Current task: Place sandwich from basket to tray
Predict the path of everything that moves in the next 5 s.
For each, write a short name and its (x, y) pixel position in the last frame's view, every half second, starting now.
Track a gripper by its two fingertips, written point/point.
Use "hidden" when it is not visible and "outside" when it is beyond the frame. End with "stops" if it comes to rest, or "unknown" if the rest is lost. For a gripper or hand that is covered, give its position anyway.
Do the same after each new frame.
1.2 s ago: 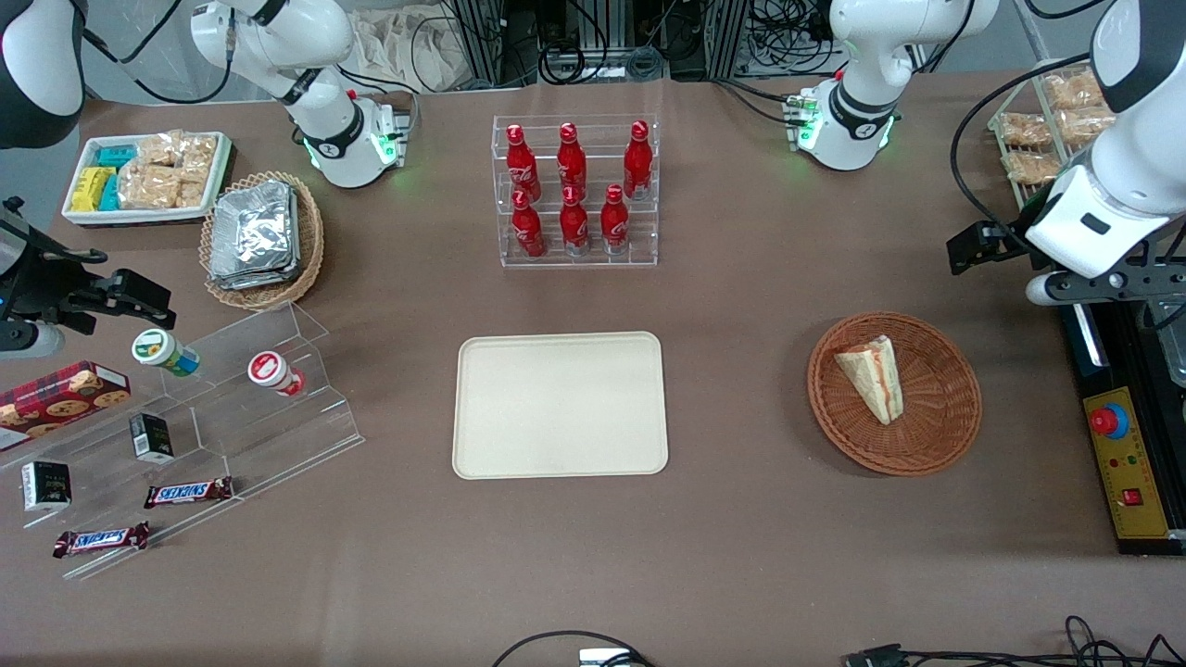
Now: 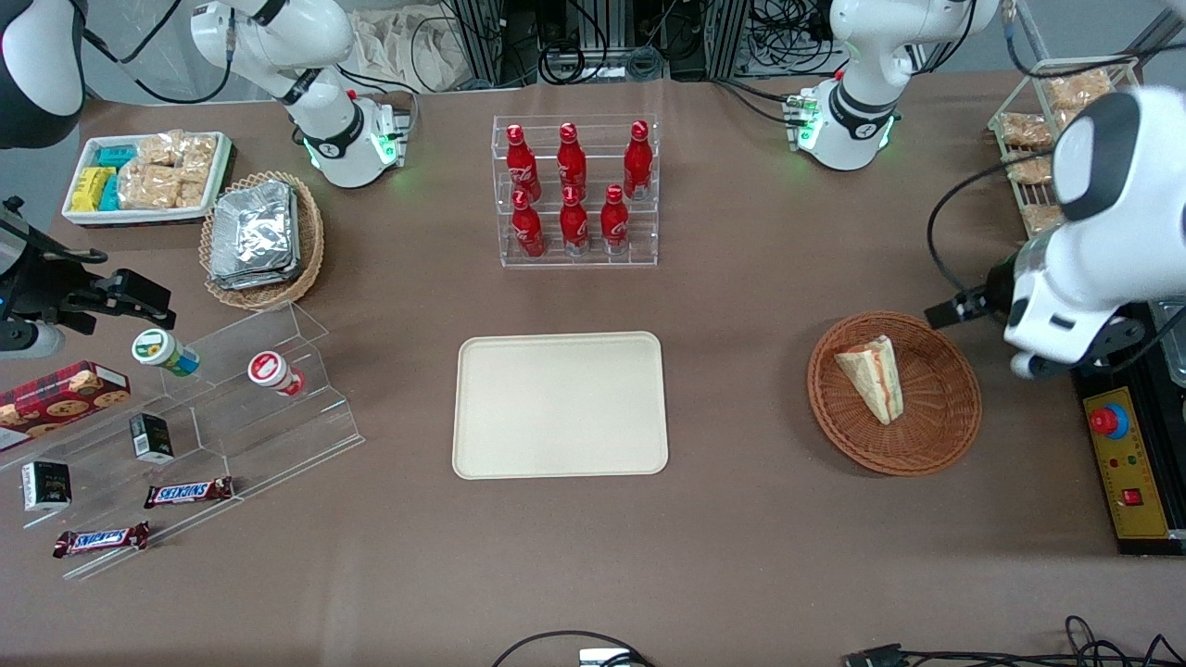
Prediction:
wrapped triangular sandwich: (873, 376) (873, 376) (873, 376) (872, 378) (841, 382) (768, 385) (701, 391) (648, 395) stops
gripper: (934, 316)/(994, 292) (880, 378)/(928, 354) (853, 389)/(896, 367) (858, 388)/(880, 377) (848, 384)/(860, 381) (741, 385)/(753, 384) (655, 390)/(666, 390) (642, 393)/(660, 394) (648, 407)/(701, 409) (835, 345)/(902, 340) (960, 267)/(1035, 259)

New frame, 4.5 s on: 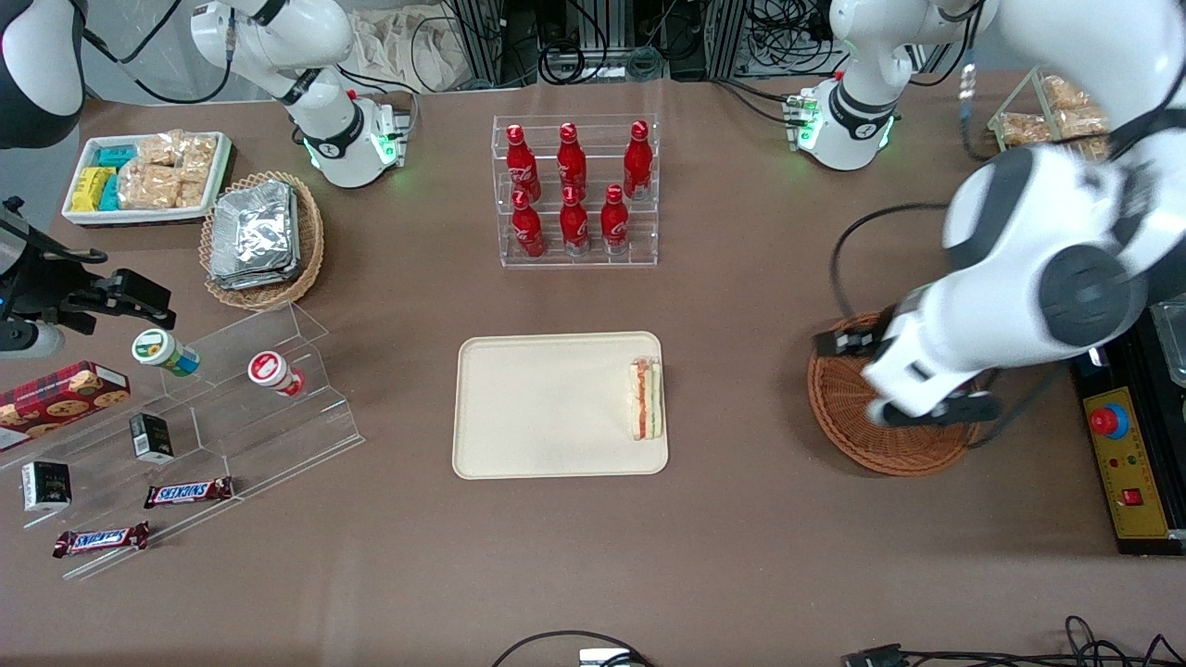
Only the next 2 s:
gripper: (825, 350)/(891, 346) (957, 268)/(1032, 261) (942, 263)/(1014, 256) (939, 256)/(1011, 249) (959, 264)/(1033, 261)

